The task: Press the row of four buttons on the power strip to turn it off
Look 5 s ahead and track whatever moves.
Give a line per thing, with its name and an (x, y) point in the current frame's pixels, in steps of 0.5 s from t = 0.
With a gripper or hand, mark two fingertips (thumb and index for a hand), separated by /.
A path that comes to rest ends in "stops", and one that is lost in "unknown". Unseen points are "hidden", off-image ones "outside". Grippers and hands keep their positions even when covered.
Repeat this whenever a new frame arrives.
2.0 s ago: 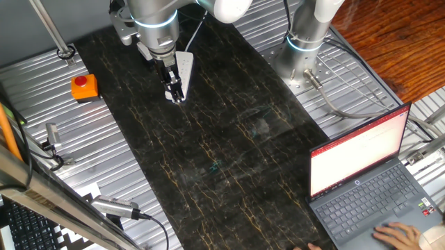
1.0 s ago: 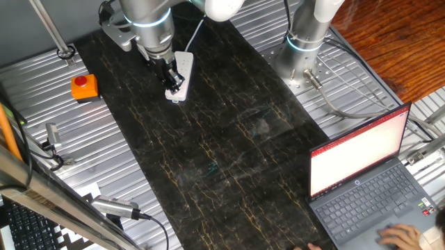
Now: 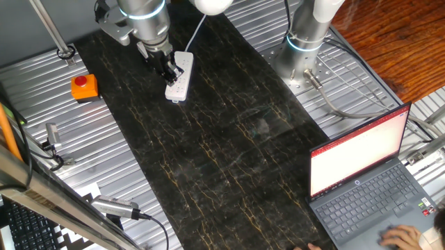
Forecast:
hand on the right: (381, 243)/(382, 235) (378, 237)/(381, 228) (377, 236)/(379, 228) (376, 235)/(379, 228) (376, 235)/(379, 228) (377, 234)/(379, 227) (378, 233)/(380, 227) (376, 234)/(379, 227) (374, 235)/(378, 227) (379, 233)/(381, 227) (397, 229)/(393, 224)
gripper: (171, 84)/(171, 84) (170, 75)/(170, 75) (170, 70)/(170, 70) (168, 70)/(168, 70) (167, 70)/(167, 70) (168, 70)/(168, 70) (168, 69)/(168, 69) (166, 60)/(161, 59) (169, 56)/(158, 55) stops

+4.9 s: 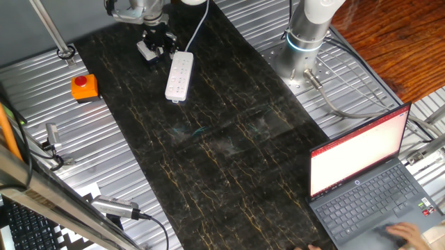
hand on the left: outside outside outside outside (366, 230)/(351, 218) (367, 230)/(348, 216) (368, 231)/(347, 214) (368, 231)/(347, 214) (367, 229)/(347, 214) (367, 228)/(346, 212) (369, 228)/(345, 208)
hand on the right: (389, 233)/(387, 229) (421, 216)/(411, 204) (421, 203)/(412, 192) (419, 200)/(408, 190) (415, 202)/(403, 191) (394, 216)/(380, 204) (384, 223)/(369, 209) (384, 222)/(370, 208) (399, 203)/(391, 188) (393, 206)/(383, 192) (385, 222)/(371, 217)

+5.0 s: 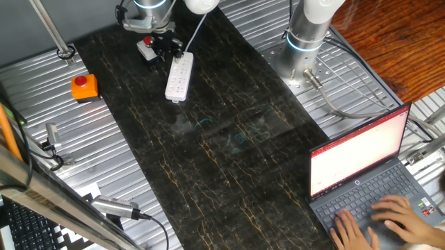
hand on the right: (385, 222)/(371, 217) (403, 204)/(392, 198) (410, 200)/(400, 194) (411, 210)/(400, 201) (412, 219)/(400, 208) (410, 220)/(399, 208) (408, 220)/(398, 209) (407, 221)/(397, 209) (405, 221)/(395, 209) (394, 220)/(384, 210) (384, 219)/(372, 211)
gripper: (176, 61)/(166, 60) (175, 65)/(165, 63) (172, 67)/(163, 66) (173, 68)/(163, 67) (173, 70)/(163, 69) (175, 70)/(165, 68) (173, 74)/(163, 72) (172, 76)/(162, 74) stops

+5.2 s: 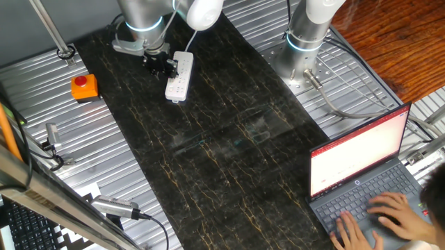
hand on the right: (380, 219)/(368, 211) (398, 225)/(384, 210) (410, 224)/(398, 210) (405, 221)/(395, 206) (399, 219)/(388, 205) (392, 218)/(380, 207) (385, 218)/(372, 209) (391, 211)/(380, 200) (403, 199)/(398, 186) (395, 203)/(387, 188) (378, 219)/(362, 204)
gripper: (171, 80)/(161, 78) (168, 84)/(158, 82) (168, 85)/(158, 83) (168, 85)/(158, 83) (167, 84)/(160, 84) (169, 85)/(158, 83) (170, 87)/(160, 86) (170, 89)/(160, 87) (171, 87)/(161, 85) (174, 84)/(164, 82) (173, 81)/(171, 80)

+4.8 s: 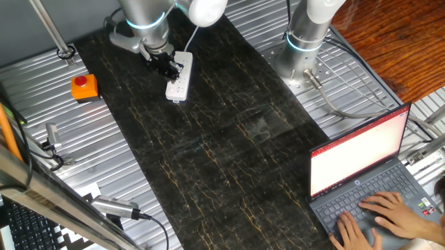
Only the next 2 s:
hand on the right: (375, 219)/(359, 204) (382, 219)/(367, 205) (397, 219)/(384, 208) (407, 207)/(396, 195) (412, 199)/(403, 188)

